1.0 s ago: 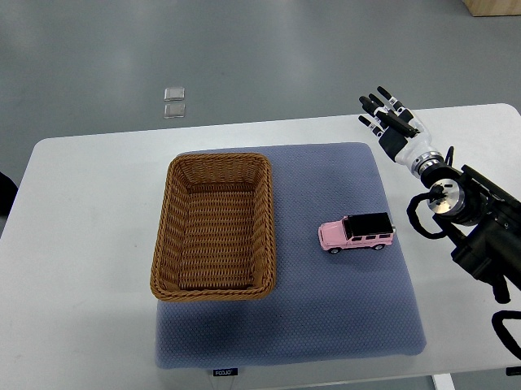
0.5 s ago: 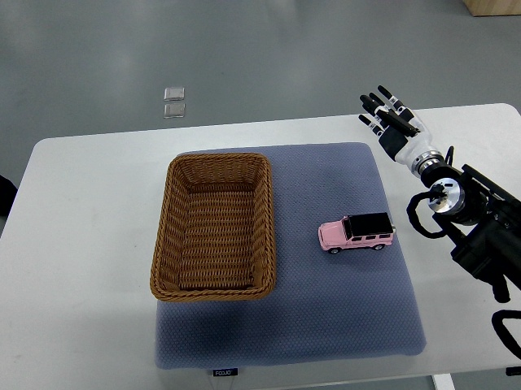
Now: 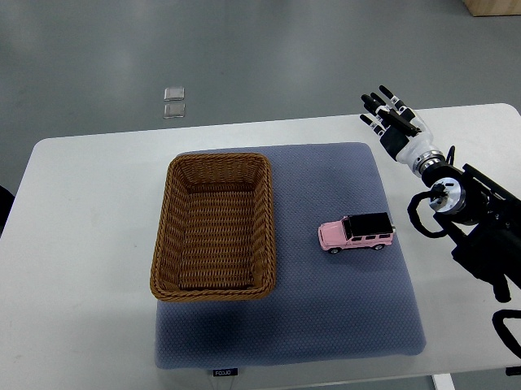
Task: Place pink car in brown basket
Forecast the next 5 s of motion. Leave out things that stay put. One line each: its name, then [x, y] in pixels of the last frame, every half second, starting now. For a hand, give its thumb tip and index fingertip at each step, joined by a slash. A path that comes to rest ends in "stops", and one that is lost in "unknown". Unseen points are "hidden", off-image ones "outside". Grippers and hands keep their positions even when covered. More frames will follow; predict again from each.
pink toy car: [357, 233] [357, 233] [357, 233] [357, 233] [357, 233] [357, 233] [357, 233] [357, 233] [357, 233] [354, 236] [357, 221]
black and white robot hand: [379, 112]/[381, 87] [370, 106]/[372, 79] [347, 112]/[345, 72] [358, 161]/[330, 117] [383, 208]/[337, 178] [389, 218]/[352, 186] [376, 234]/[342, 202] [365, 242]/[330, 209] [362, 247]/[327, 216] [353, 247]/[327, 221] [356, 227]/[334, 204]

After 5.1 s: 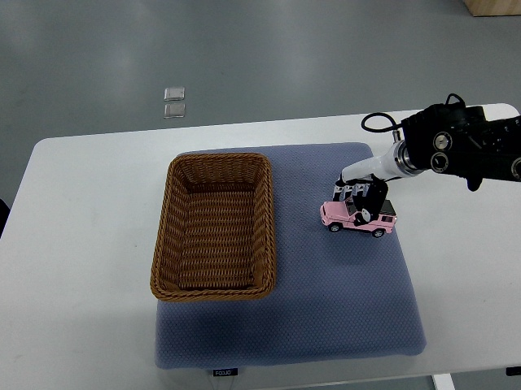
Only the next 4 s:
pink toy car: [358, 218] [342, 177] [278, 175] [236, 207] [223, 239] [217, 252] stops
black and white robot hand: [357, 223]/[335, 199] [342, 182]/[319, 157] [279, 183]/[254, 158] [239, 208]/[207, 184] [229, 227]/[189, 204] [226, 213]/[187, 186] [255, 118]/[239, 73] [346, 77]/[341, 36] [369, 106]/[370, 76]

